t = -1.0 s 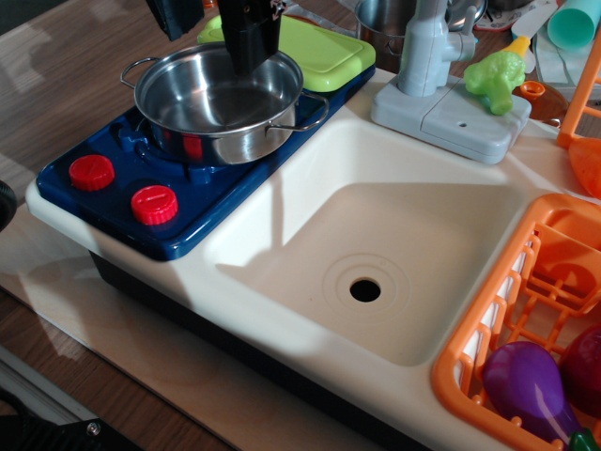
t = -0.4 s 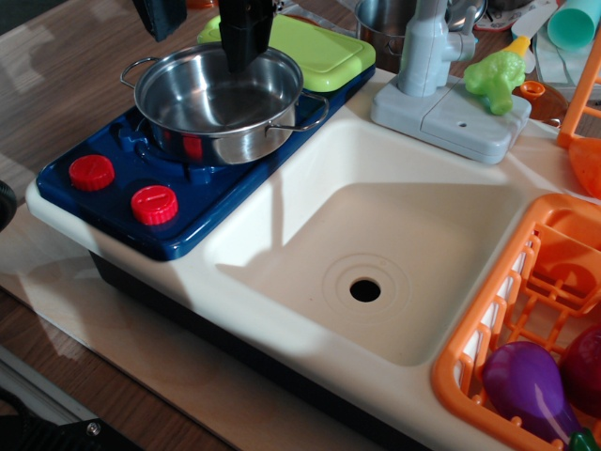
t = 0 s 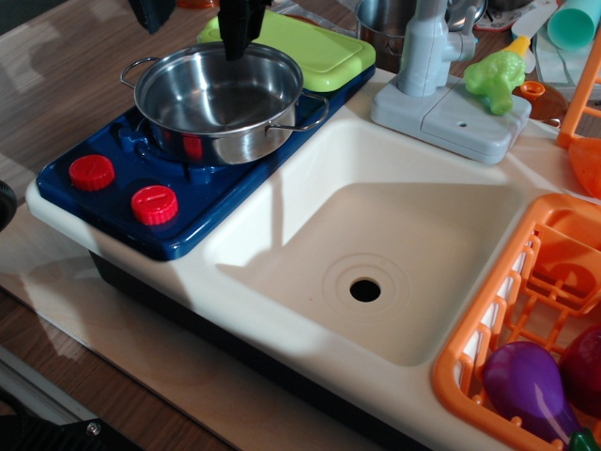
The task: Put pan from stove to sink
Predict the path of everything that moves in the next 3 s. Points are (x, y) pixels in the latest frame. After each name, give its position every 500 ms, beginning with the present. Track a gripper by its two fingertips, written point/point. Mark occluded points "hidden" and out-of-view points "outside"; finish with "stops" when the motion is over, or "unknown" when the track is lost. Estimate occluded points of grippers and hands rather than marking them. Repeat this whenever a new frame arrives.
silver metal pan: (221, 102) (221, 102) (221, 102) (221, 102) (259, 116) (306, 133) (334, 144)
black robot gripper: (152, 34)/(232, 60) (122, 55)/(207, 75) (110, 80)/(196, 94) (111, 124)/(192, 128) (154, 138)/(214, 140) (208, 144)/(242, 147) (239, 148)/(258, 150)

